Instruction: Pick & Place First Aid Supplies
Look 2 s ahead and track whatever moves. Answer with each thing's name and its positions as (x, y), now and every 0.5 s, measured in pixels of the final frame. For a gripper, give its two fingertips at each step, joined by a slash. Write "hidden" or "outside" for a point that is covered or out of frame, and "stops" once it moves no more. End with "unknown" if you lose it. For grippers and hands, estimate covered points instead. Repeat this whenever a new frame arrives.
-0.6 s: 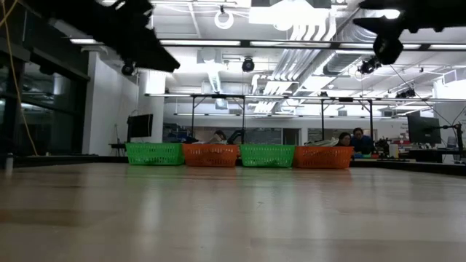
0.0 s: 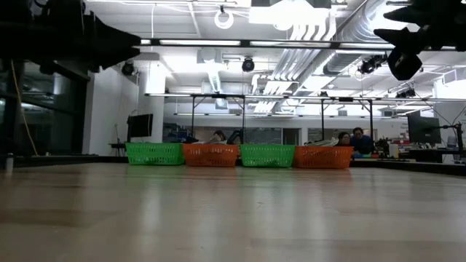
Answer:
robot's left gripper: (141, 55)/(142, 45) (121, 54)/(121, 44) (119, 54)/(120, 46) (120, 71)/(119, 70) (120, 70)/(119, 69)
robot's right gripper: (384, 15)/(375, 29) (378, 18)/(370, 32) (370, 38)/(362, 49) (363, 46)/(357, 58) (360, 50)/(356, 61)

